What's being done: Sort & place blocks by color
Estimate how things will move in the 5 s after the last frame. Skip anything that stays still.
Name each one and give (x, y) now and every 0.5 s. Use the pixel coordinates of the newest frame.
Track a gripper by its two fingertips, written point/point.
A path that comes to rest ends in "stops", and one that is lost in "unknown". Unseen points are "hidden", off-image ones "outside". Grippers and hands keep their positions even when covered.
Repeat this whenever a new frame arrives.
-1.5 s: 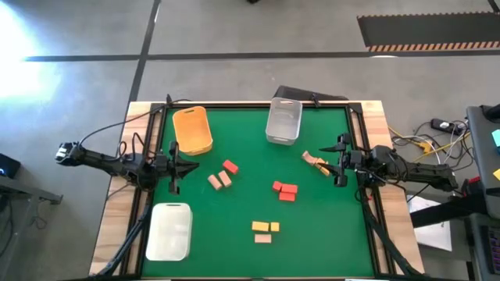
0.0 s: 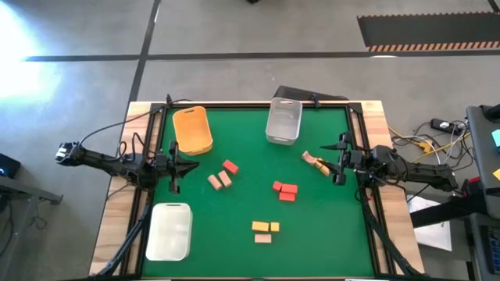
robot's left gripper: (201, 166)/(201, 166) (201, 164)/(201, 164) (198, 152)/(198, 152) (196, 151)/(196, 151) (201, 155)/(201, 155) (224, 160)/(224, 160) (229, 168)/(229, 168) (225, 163)/(224, 164) (233, 160)/(231, 170) stops
robot's right gripper: (317, 162)/(318, 150) (317, 162)/(318, 150) (318, 160)/(317, 151) (322, 156)/(321, 146) (325, 151)/(324, 141) stops

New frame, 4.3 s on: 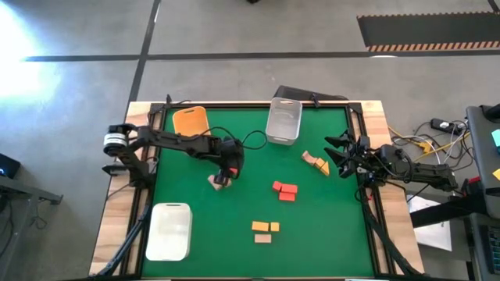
robot's left gripper: (236, 161)/(233, 171) (235, 161)/(233, 170) (235, 161)/(234, 166) (246, 152)/(246, 153) (237, 154)/(236, 164) (238, 152)/(238, 165) (235, 154)/(236, 163) (237, 157)/(237, 161) (242, 154)/(242, 155) (239, 150)/(240, 161) (239, 156)/(241, 169)

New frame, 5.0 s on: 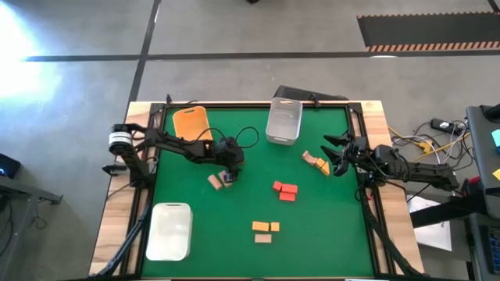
red rectangular block: (236, 160) (244, 163) (227, 179) (182, 211) hidden hidden hidden (184, 236) hidden (184, 236) (184, 236)
robot's left gripper: (240, 156)/(241, 169) (241, 159)/(242, 164) (242, 186)/(243, 193) (176, 217)/(180, 222) (166, 222)/(172, 225) (170, 227)/(176, 230) (168, 227)/(182, 233) (213, 199)/(221, 216) (238, 212)/(239, 226) (241, 203)/(241, 208) (237, 189)/(237, 190)
robot's right gripper: (319, 148)/(321, 139) (318, 148)/(321, 139) (318, 148)/(322, 138) (318, 147)/(322, 137) (319, 147)/(323, 137) (323, 143)/(327, 132) (325, 141)/(330, 130) (326, 146)/(330, 134) stops

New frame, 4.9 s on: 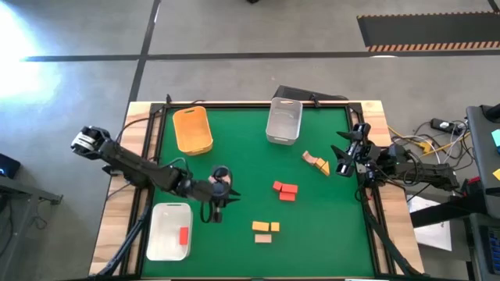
robot's left gripper: (240, 196)/(240, 198) (226, 169)/(226, 169) (220, 157)/(220, 157) (222, 151)/(222, 151) (222, 151)/(222, 151) (222, 151)/(222, 151) (223, 152)/(223, 153) (227, 154)/(227, 155) (229, 153)/(229, 153) (227, 147)/(227, 147) (227, 147)/(227, 147)
robot's right gripper: (327, 147)/(331, 134) (328, 144)/(331, 132) (335, 145)/(333, 134) (326, 145)/(324, 135) (290, 139)/(292, 130) (308, 149)/(315, 142) (305, 149)/(313, 142) (305, 156)/(312, 148) (306, 157)/(312, 149) (307, 155)/(311, 151) (307, 158)/(310, 155)

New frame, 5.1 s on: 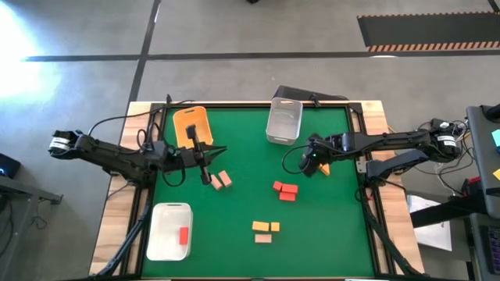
robot's left gripper: (227, 147)/(227, 147) (225, 150)/(225, 150) (215, 154)/(215, 154) (216, 155)/(217, 155) (216, 155)/(217, 155) (217, 155)/(217, 155) (217, 155)/(217, 155) (216, 154)/(216, 155) (216, 154)/(216, 154) (217, 154)/(217, 155) (224, 158)/(224, 159)
robot's right gripper: (306, 160)/(311, 156) (306, 161)/(316, 152) (303, 163)/(312, 153) (304, 166)/(312, 156) (304, 162)/(308, 158) (301, 161)/(305, 157) (294, 141)/(298, 136) (287, 124)/(288, 119) (286, 123)/(286, 118) (285, 119)/(287, 110) (281, 138)/(284, 129)

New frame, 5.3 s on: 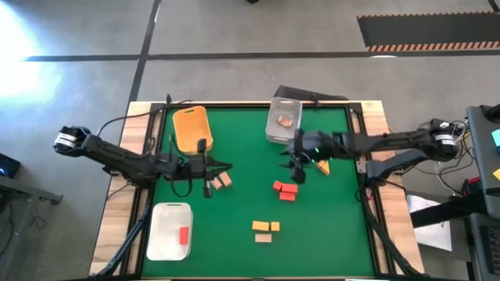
yellow rectangular block: (260, 226) (260, 226) (260, 226) (260, 226) (260, 226) (261, 223) (260, 214) (243, 188) (222, 157) (201, 126) hidden
robot's left gripper: (233, 165)/(233, 166) (251, 187)/(251, 187) (253, 220)/(253, 226) (261, 224)/(260, 238) (263, 219)/(262, 231) (258, 218)/(258, 227) (257, 215)/(257, 221) (230, 162)/(233, 167) (184, 120)/(189, 122) (184, 122)/(191, 126) (198, 116)/(205, 122)
robot's right gripper: (279, 164)/(280, 154) (291, 171)/(292, 162) (298, 167)/(299, 157) (298, 167)/(298, 156) (298, 166)/(298, 155) (298, 166)/(298, 155) (298, 166)/(298, 155) (298, 165)/(299, 154) (298, 162)/(299, 151) (298, 161)/(299, 151) (295, 166)/(297, 156)

